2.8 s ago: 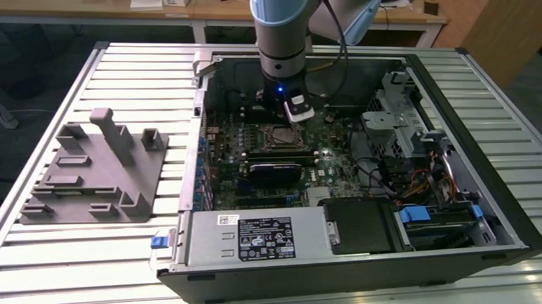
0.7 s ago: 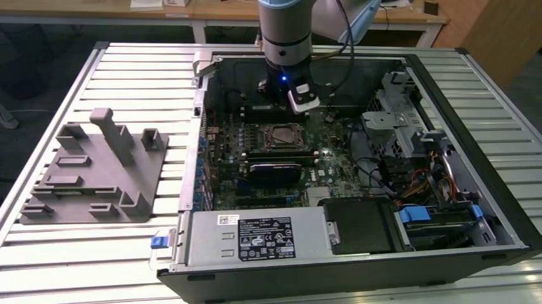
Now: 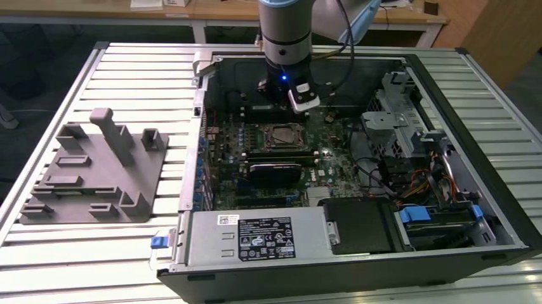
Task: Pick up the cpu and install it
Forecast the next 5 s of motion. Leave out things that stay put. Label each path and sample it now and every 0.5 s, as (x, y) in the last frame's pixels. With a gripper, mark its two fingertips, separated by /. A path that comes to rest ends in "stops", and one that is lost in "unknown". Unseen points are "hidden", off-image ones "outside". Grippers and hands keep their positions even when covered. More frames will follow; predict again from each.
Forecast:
gripper: (290, 115)/(290, 115) (290, 116)/(290, 116) (290, 119)/(290, 119) (290, 121)/(289, 121) (290, 123)/(289, 123) (290, 124)/(289, 124) (290, 125)/(290, 125) (290, 125)/(289, 125) (289, 127)/(289, 127) (286, 130)/(285, 130) (284, 133)/(283, 133)

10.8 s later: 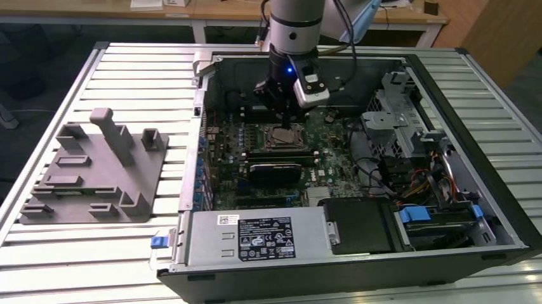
gripper: (285, 126)/(285, 126) (286, 129)/(285, 129) (286, 132)/(286, 132) (287, 136)/(286, 136) (287, 138)/(287, 138) (287, 140)/(286, 140) (286, 141)/(286, 141) (283, 143)/(283, 143) (280, 144)/(279, 144) (276, 146)/(276, 146) (273, 147)/(273, 147)

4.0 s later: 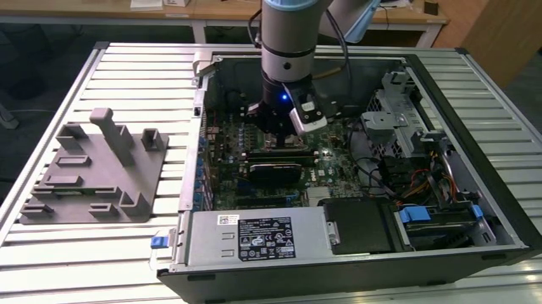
gripper: (280, 144)/(279, 144) (276, 146)/(276, 146) (273, 147)/(273, 147) (270, 148)/(270, 148) (269, 148)/(269, 148) stops

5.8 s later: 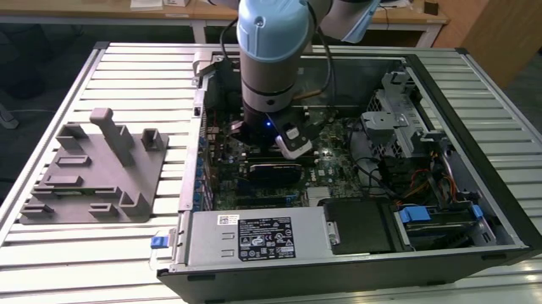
gripper: (263, 149)/(263, 150) (262, 149)/(262, 149) (262, 147)/(262, 147) (263, 143)/(262, 143) (267, 143)/(267, 143) (272, 143)/(272, 143) stops

